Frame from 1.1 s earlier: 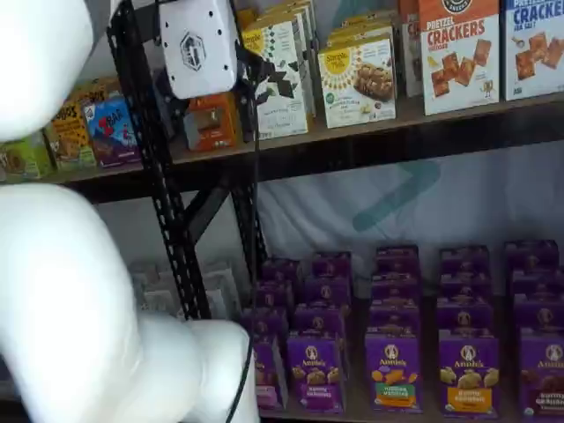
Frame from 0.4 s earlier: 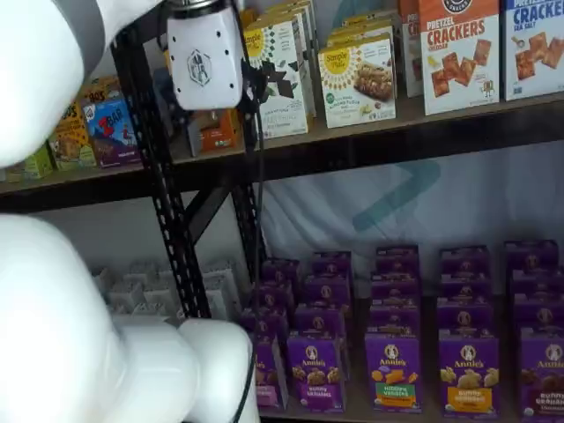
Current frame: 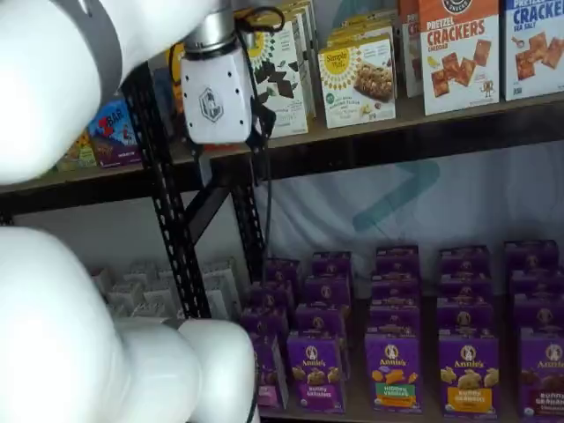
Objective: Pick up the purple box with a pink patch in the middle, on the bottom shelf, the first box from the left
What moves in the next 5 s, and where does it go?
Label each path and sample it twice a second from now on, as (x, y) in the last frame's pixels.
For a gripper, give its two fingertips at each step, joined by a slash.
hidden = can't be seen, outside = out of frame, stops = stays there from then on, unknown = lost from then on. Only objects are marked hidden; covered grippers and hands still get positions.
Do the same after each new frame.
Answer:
gripper: (207, 178)/(256, 179) (215, 215)/(260, 216) (221, 255)/(264, 255) (228, 291)/(268, 290) (230, 318)/(270, 318) (232, 342)/(271, 345) (231, 360)/(269, 363) (225, 377)/(263, 382) (222, 378)/(258, 382) (224, 370)/(258, 373) (234, 358)/(267, 361)

